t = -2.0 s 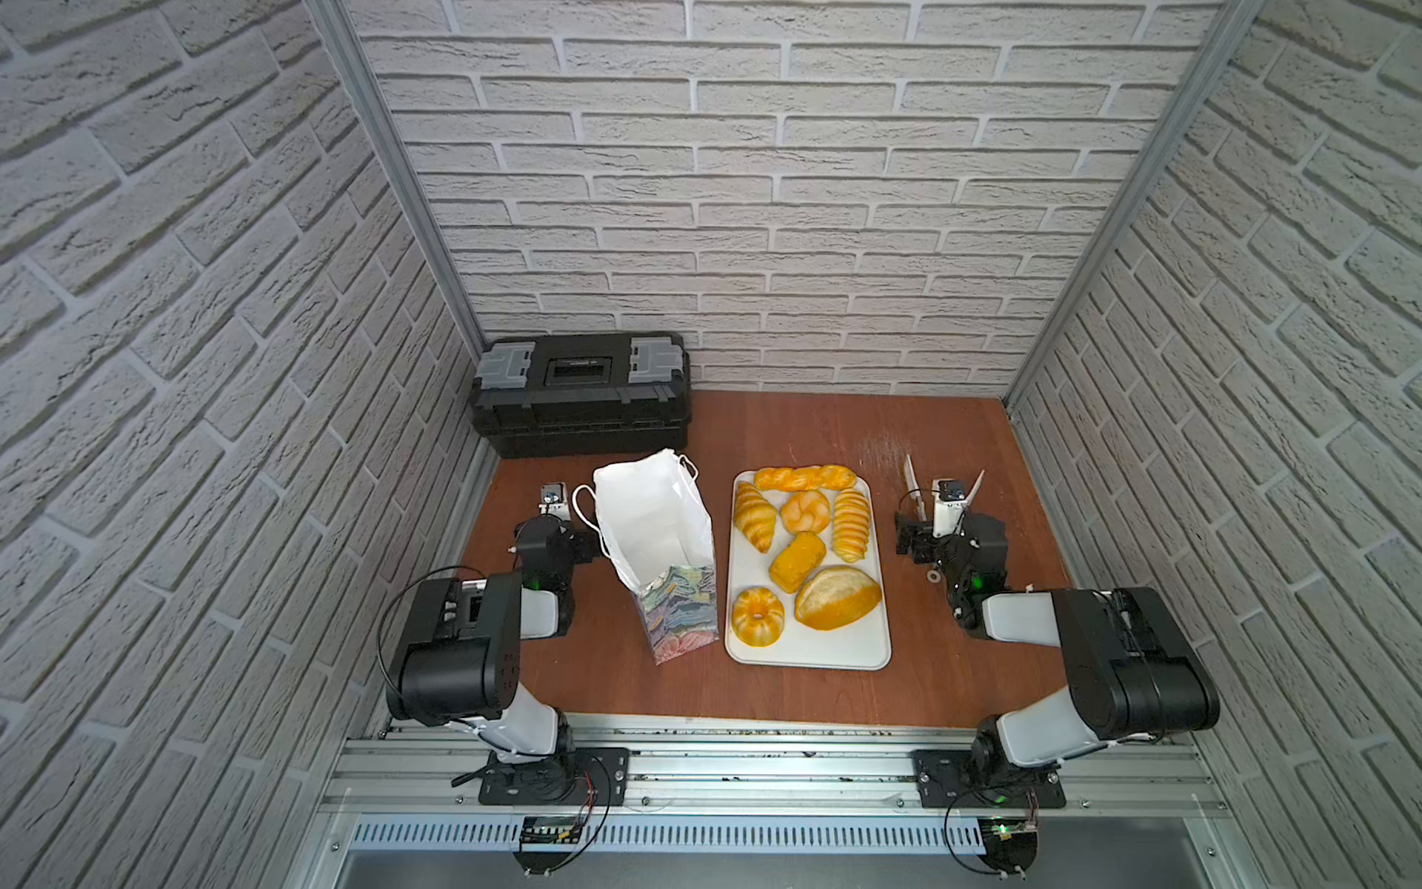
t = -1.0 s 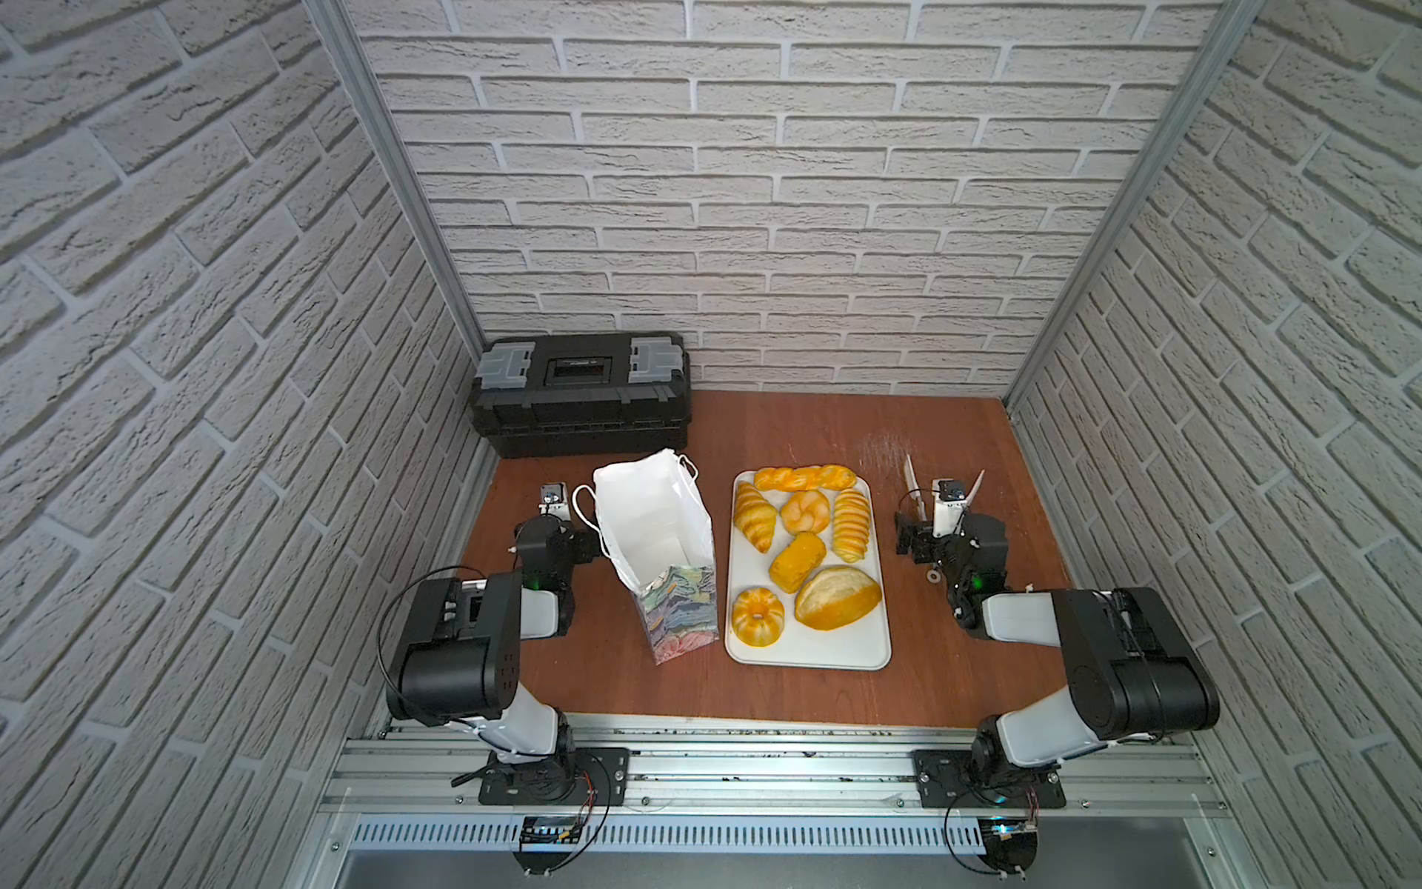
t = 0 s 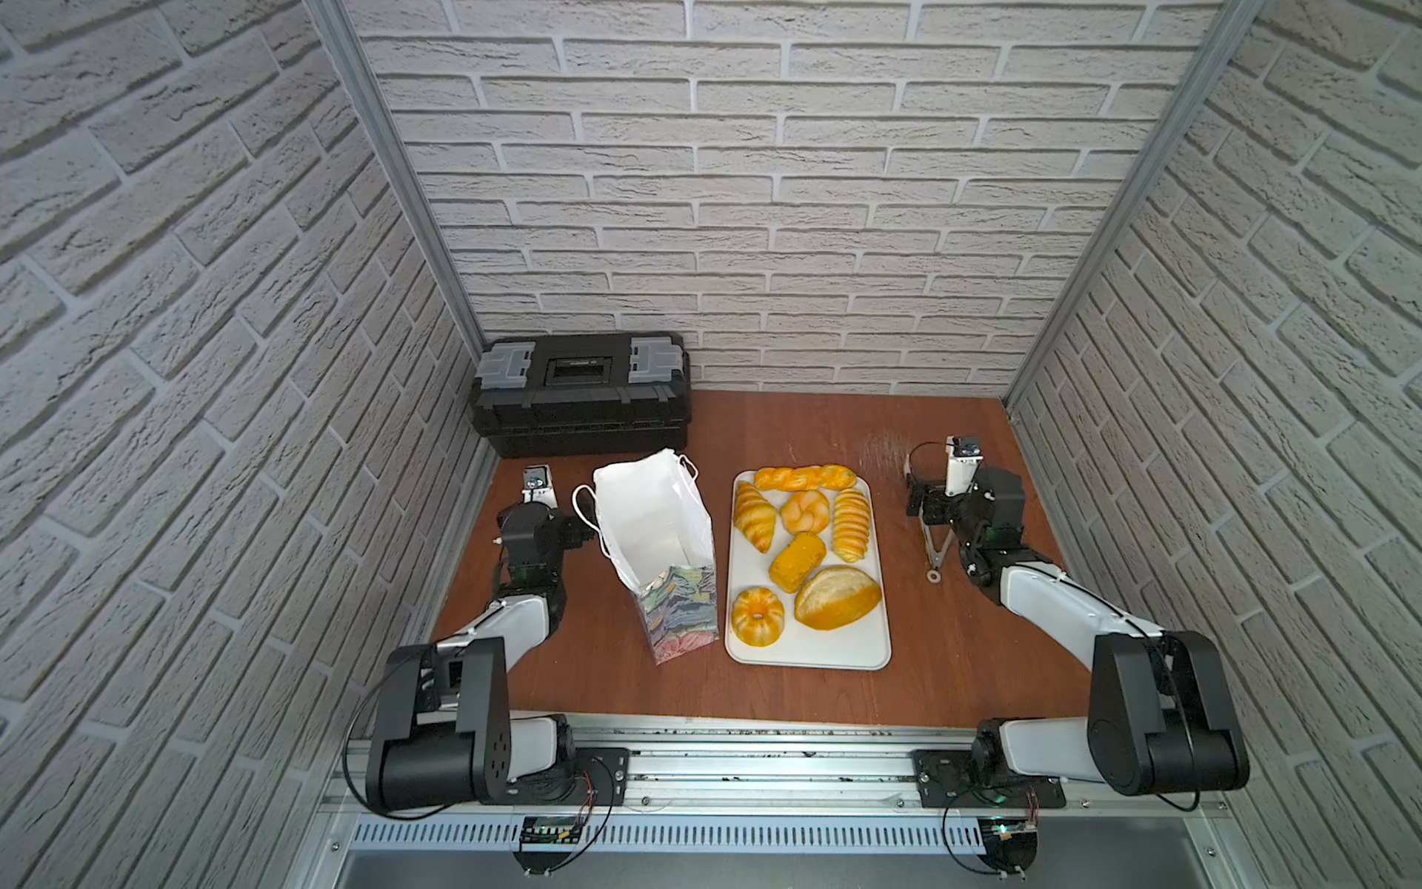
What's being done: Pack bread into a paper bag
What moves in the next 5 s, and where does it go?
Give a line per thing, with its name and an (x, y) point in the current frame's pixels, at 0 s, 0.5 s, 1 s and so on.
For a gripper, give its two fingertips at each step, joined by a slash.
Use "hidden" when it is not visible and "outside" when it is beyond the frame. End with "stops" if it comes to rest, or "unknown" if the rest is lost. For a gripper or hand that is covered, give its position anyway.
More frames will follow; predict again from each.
metal tongs with white tips: (940, 509) (940, 509) (940, 509) (940, 509) (940, 509) (940, 509) (940, 509) (940, 509) (940, 513) (938, 500) (927, 477)
robot's left gripper: (523, 505)/(576, 493) (508, 520)/(563, 505) (513, 525)/(568, 511) (513, 525)/(568, 511) (513, 527)/(568, 513) stops
robot's right gripper: (909, 477)/(961, 475) (918, 504)/(971, 508) (915, 524)/(967, 533) (917, 537)/(969, 546) (912, 531)/(958, 540) (912, 523)/(958, 530) (922, 520)/(966, 528) (921, 517)/(961, 526) (924, 523)/(961, 531) (922, 513)/(960, 520) (911, 473)/(951, 476)

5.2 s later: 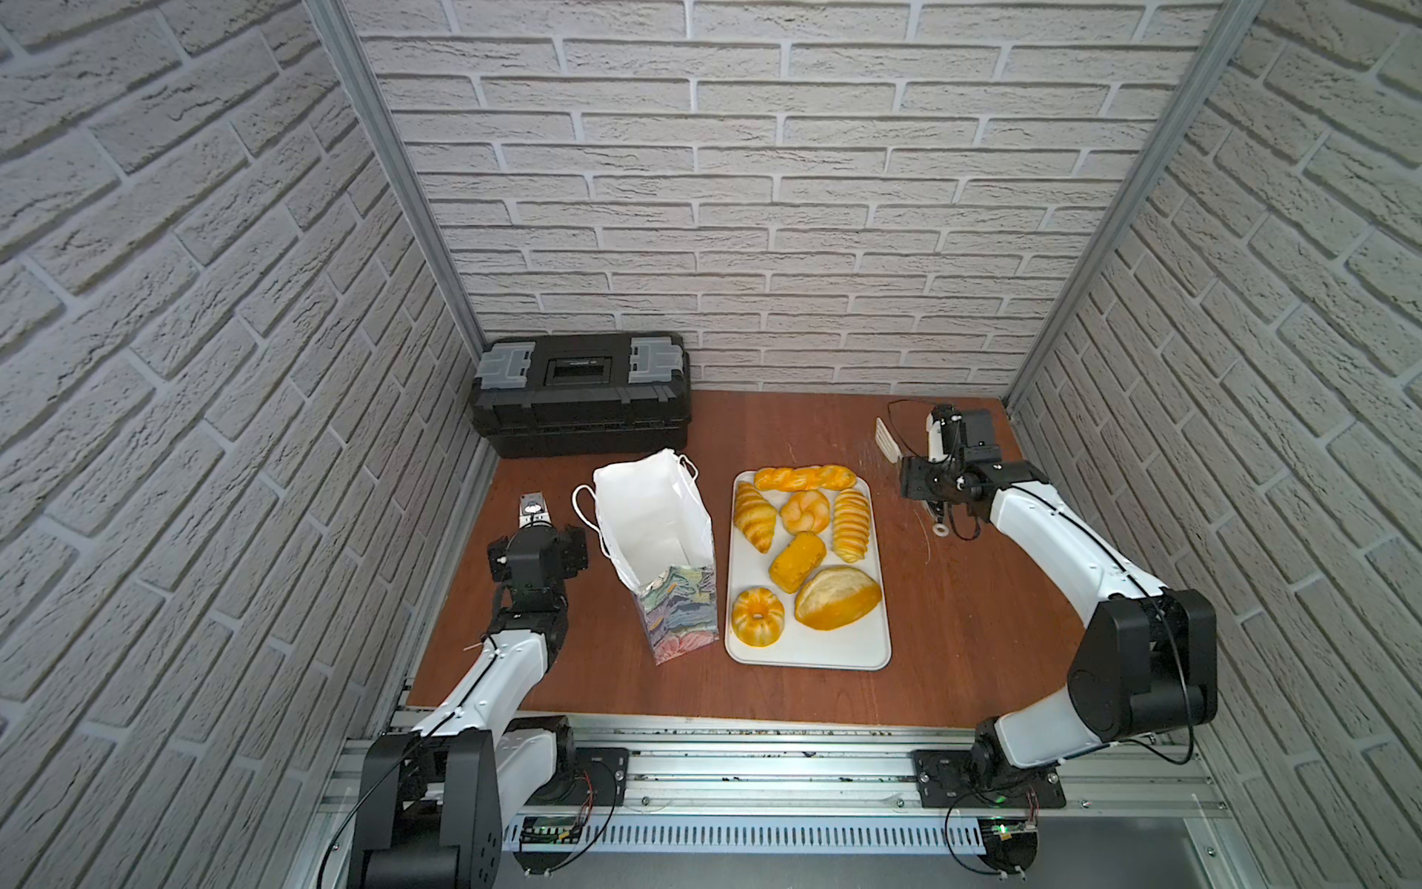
metal tongs with white tips: (922, 467) (906, 483) (904, 493) (884, 528) (875, 540) (869, 540) (865, 541) (863, 542) (869, 539) (867, 511) (836, 463)
ridged oblong bread loaf: (851, 525) (851, 525) (851, 525) (851, 525) (851, 524) (851, 523) (851, 520) (851, 513) (852, 503) (843, 468) (801, 418)
robot's right gripper: (901, 476)/(938, 478) (896, 486)/(918, 485) (886, 509)/(907, 507) (870, 547)/(894, 545) (862, 554)/(895, 551) (857, 558)/(890, 556) (856, 560)/(886, 558) (858, 561)/(881, 560) (865, 558)/(876, 558) (869, 531)/(880, 530) (832, 475)/(843, 472)

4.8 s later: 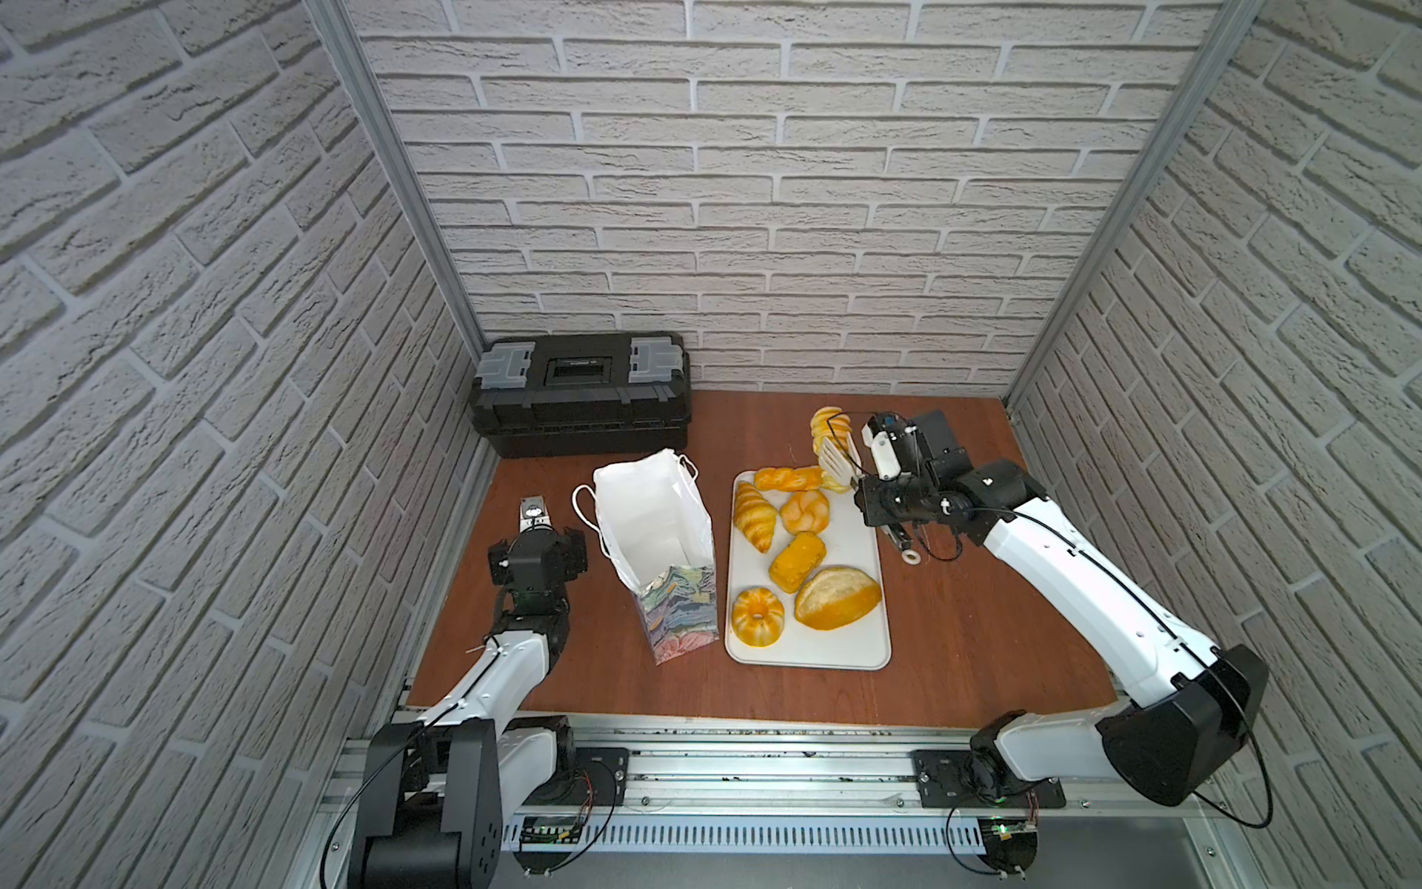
metal tongs with white tips: (864, 489) (804, 433) (738, 411) (704, 474) (711, 478) (711, 509) (707, 520) (705, 520) (704, 517) (702, 493) (723, 461)
ridged oblong bread loaf: (835, 444) (762, 387) (673, 358) (630, 432) (635, 436) (642, 465) (640, 478) (640, 474) (642, 542) (642, 568) (642, 567)
robot's right gripper: (856, 499)/(867, 497) (798, 445)/(809, 441) (732, 426)/(742, 419) (702, 507)/(711, 498) (707, 497)/(716, 488) (710, 525)/(720, 515) (707, 537)/(716, 528) (702, 540)/(720, 523) (700, 541)/(720, 521) (692, 517)/(712, 494) (712, 480)/(736, 454)

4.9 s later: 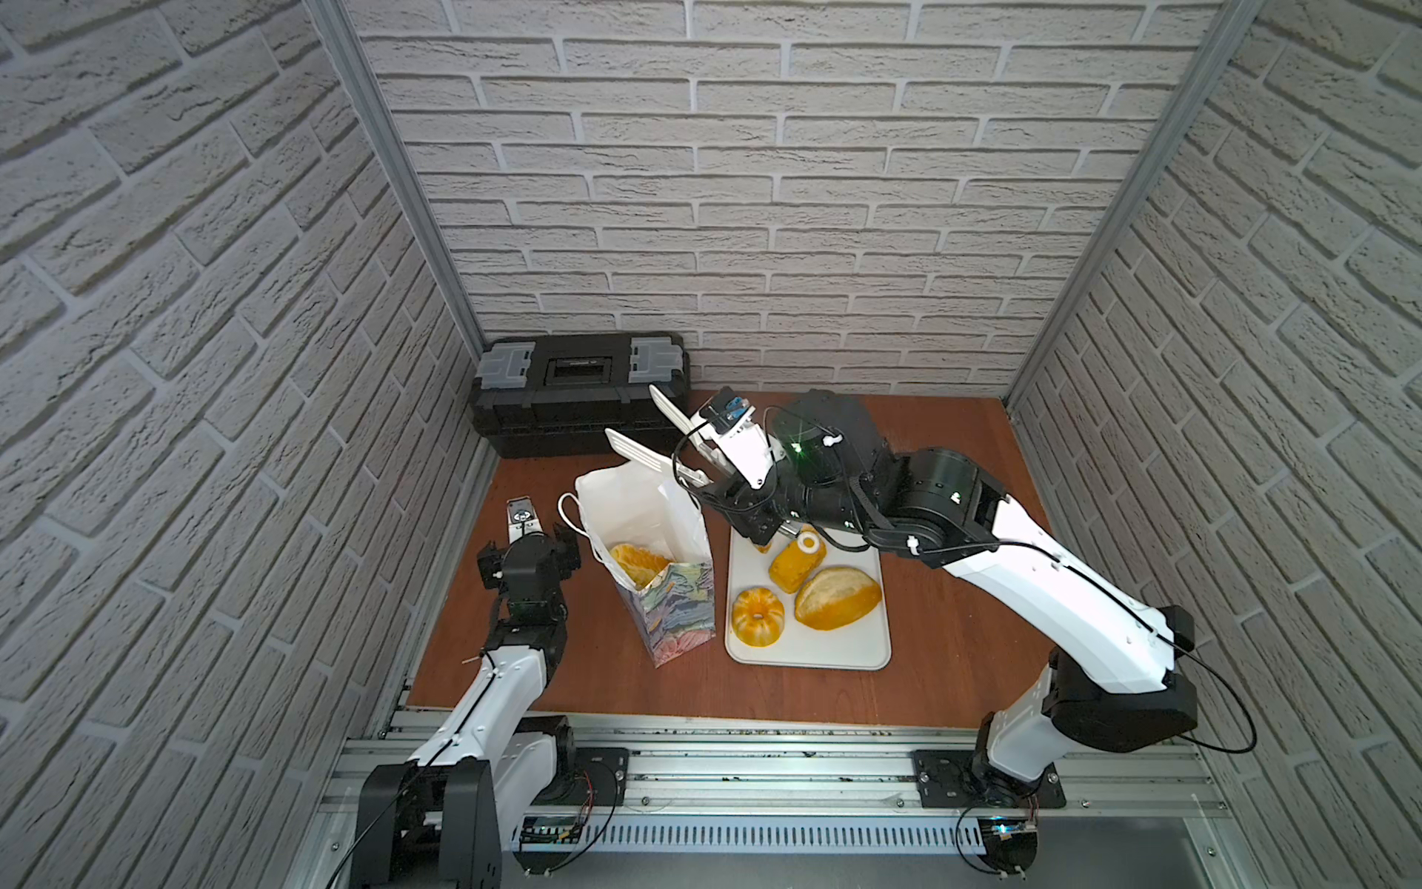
metal tongs with white tips: (709, 469) (778, 431) (818, 489) (829, 522) (853, 565) (867, 597) (869, 620) (834, 635) (808, 641) (795, 644) (793, 646)
robot's right gripper: (702, 491)/(724, 465) (771, 450)/(799, 429) (813, 503)/(840, 487) (822, 530)/(849, 517) (845, 571)/(870, 560) (872, 616)/(897, 609) (860, 639)/(884, 630) (824, 656)/(845, 642) (796, 661)/(820, 643) stops

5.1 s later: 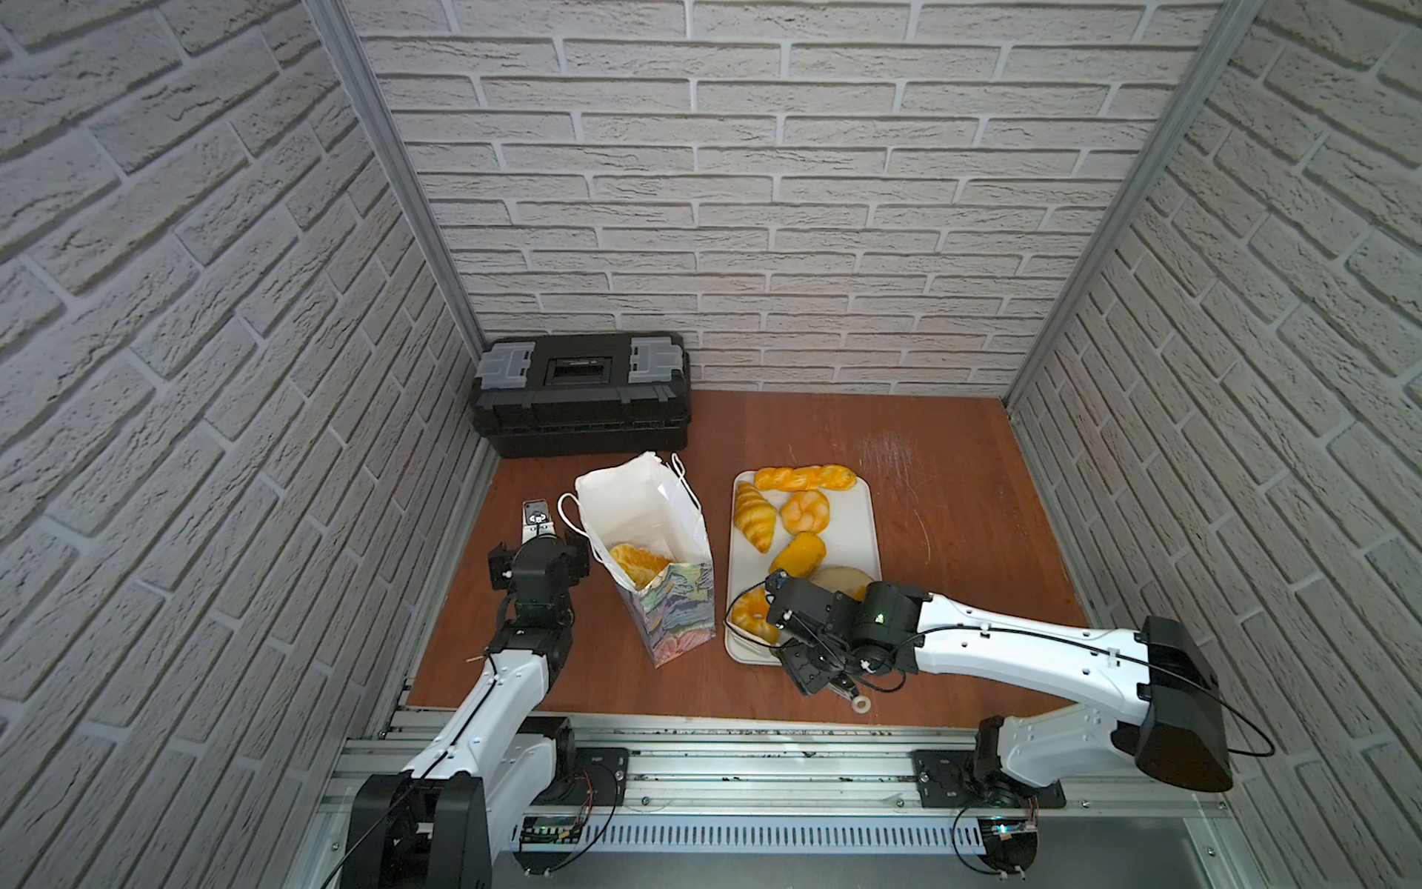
metal tongs with white tips: (793, 647) (784, 656) (787, 651) (798, 621) (818, 581) (806, 545) (775, 519) (742, 520) (718, 535) (705, 549) (698, 553)
pumpkin-shaped round bun: (758, 616) (753, 611) (755, 605) (757, 570) (768, 524) (749, 484) (708, 459) (671, 466) (646, 486) (632, 503) (628, 511)
robot's right gripper: (788, 667)/(816, 645) (785, 670)/(810, 650) (791, 662)/(805, 652) (797, 638)/(807, 631) (830, 593)/(841, 585) (802, 555)/(812, 546) (787, 529)/(797, 518) (745, 534)/(754, 522) (712, 554)/(719, 541) (704, 560)/(712, 548) (706, 564)/(714, 551)

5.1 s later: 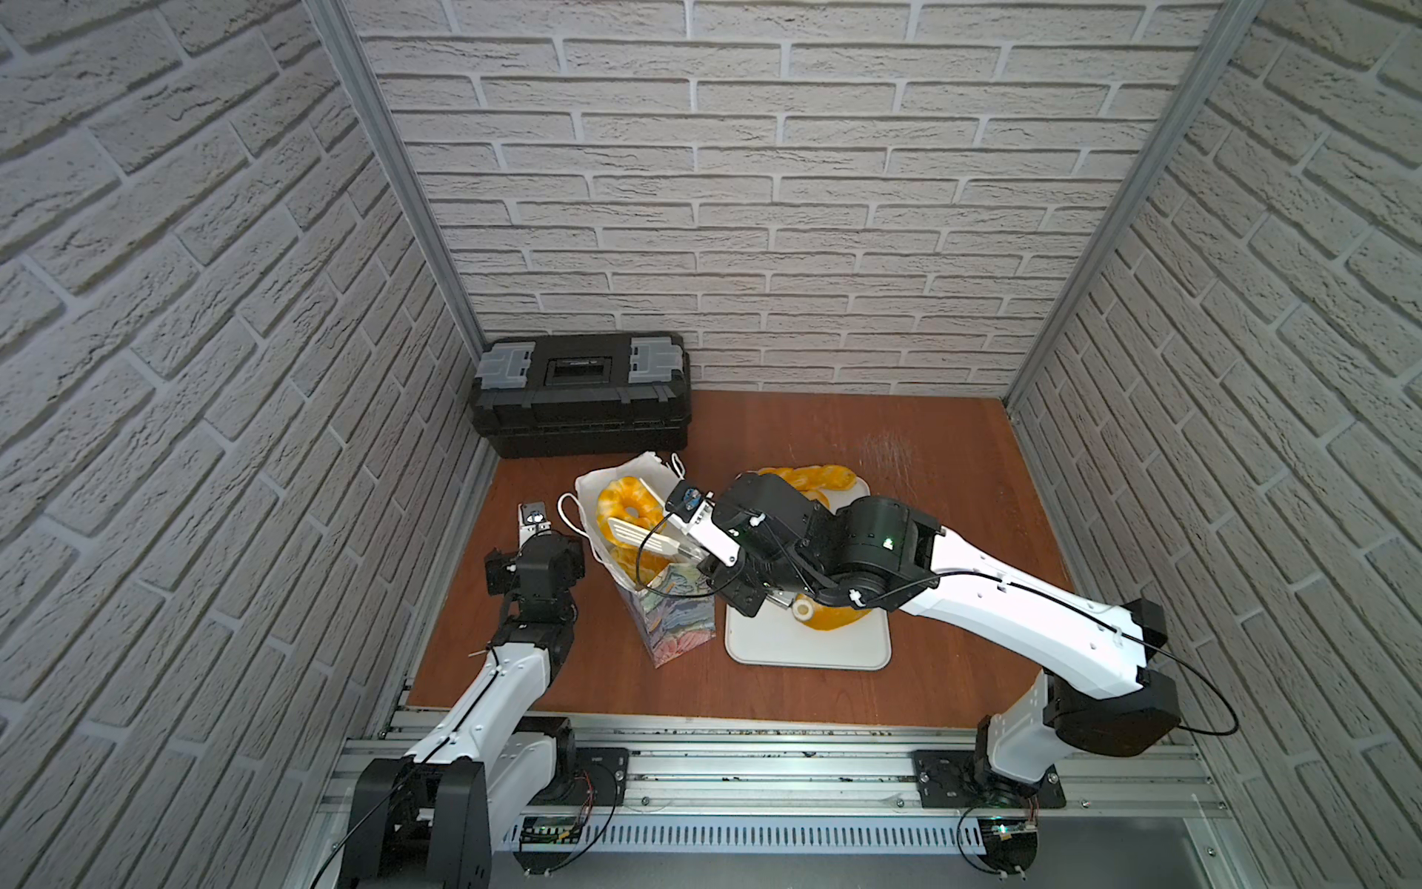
metal tongs with white tips: (698, 553) (694, 556) (697, 551) (715, 534) (766, 491) (811, 461) (806, 486) (785, 503) (780, 515) stops
pumpkin-shaped round bun: (629, 511) (645, 545) (652, 568) stops
robot's right gripper: (703, 566)/(715, 548) (699, 570)/(720, 539) (697, 567)/(719, 536) (707, 562)/(729, 529) (751, 513)/(779, 481) (815, 470)/(848, 448) (797, 506)/(824, 486) (782, 520)/(809, 504) (773, 534)/(800, 519) stops

